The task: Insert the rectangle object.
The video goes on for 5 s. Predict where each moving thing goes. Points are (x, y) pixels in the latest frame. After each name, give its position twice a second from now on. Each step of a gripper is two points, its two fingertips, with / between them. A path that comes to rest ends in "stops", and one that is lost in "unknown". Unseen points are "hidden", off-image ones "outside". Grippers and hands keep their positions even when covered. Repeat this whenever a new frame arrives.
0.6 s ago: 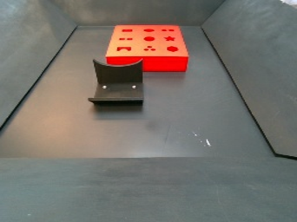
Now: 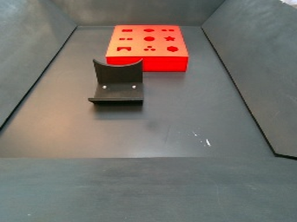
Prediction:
purple rectangular peg: hidden hidden hidden (126, 8) (123, 9) (125, 9) (131, 9) (130, 9) (128, 11) (127, 13) (126, 15)
robot gripper: outside outside outside outside outside outside outside outside (127, 2)/(128, 0) (126, 4)/(127, 2) (125, 9)/(126, 7)

